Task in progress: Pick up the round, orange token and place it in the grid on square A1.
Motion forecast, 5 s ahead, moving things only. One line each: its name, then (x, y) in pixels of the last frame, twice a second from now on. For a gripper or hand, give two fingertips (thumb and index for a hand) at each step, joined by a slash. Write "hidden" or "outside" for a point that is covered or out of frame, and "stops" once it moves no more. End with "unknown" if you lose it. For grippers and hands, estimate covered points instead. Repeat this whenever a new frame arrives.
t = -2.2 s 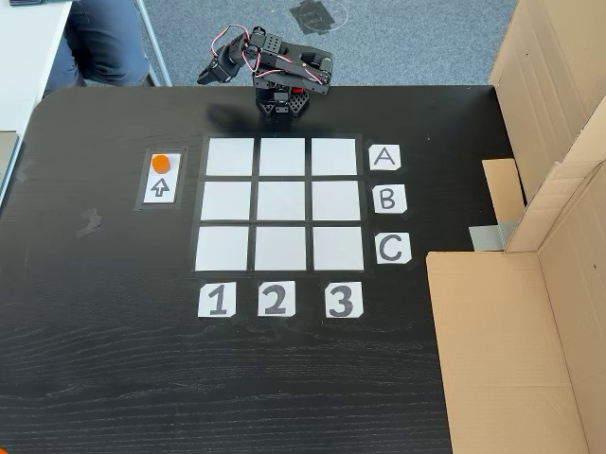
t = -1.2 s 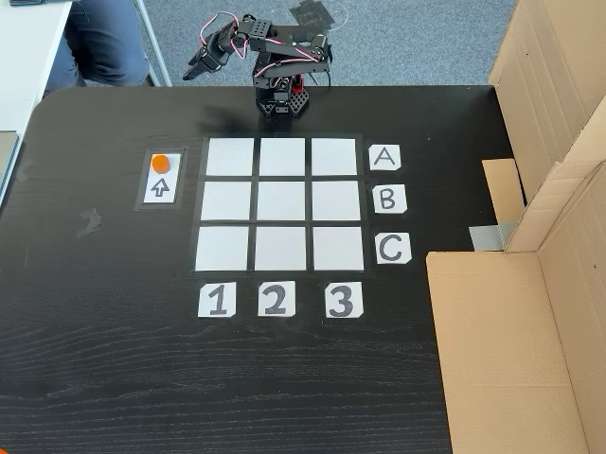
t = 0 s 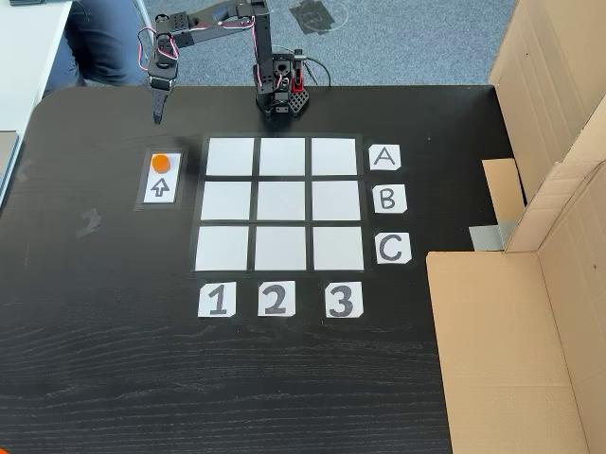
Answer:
round orange token: (161, 164) (161, 164) (161, 164) (161, 164) (161, 163) (160, 163) (148, 140) (144, 117) (177, 99) (214, 116) (224, 129)
gripper: (163, 102)/(157, 124) (150, 127)/(146, 152) (158, 147)/(159, 173) (166, 156)/(168, 182) (161, 158)/(162, 182) (160, 159)/(161, 170) (157, 157)/(158, 167) (141, 111)/(140, 119) (178, 96)/(177, 104) (219, 116)/(221, 124) (220, 127)/(223, 135)

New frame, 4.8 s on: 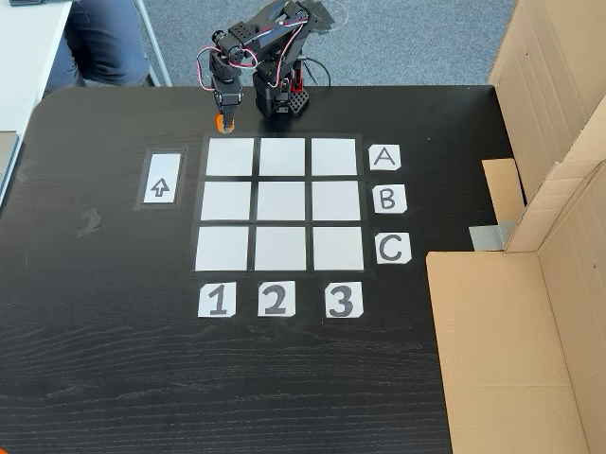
round orange token: (225, 123) (222, 137) (227, 145) stops
gripper: (224, 121)/(226, 130) (221, 136)/(224, 144) (225, 143)/(229, 151) (225, 144)/(229, 152) (226, 145)/(230, 153) (225, 146)/(229, 154) (225, 146)/(234, 165) (206, 140)/(214, 163) (152, 84)/(146, 103) (170, 33)/(163, 41) (186, 51)/(186, 51)

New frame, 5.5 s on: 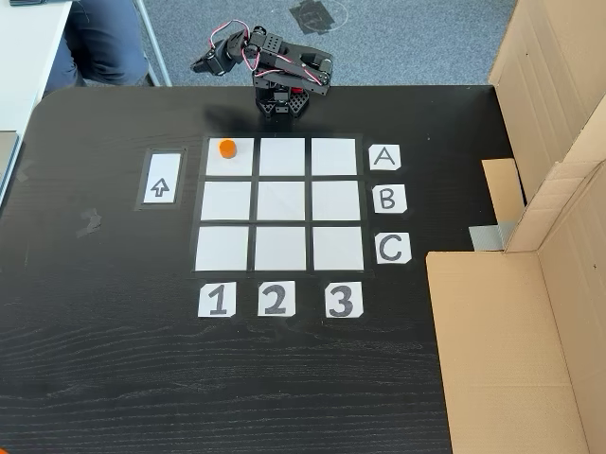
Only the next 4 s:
human hand: outside outside outside outside (104, 47)/(116, 59) (107, 56)/(120, 67) (112, 71)/(125, 81) (113, 71)/(125, 84) (113, 66)/(122, 81)

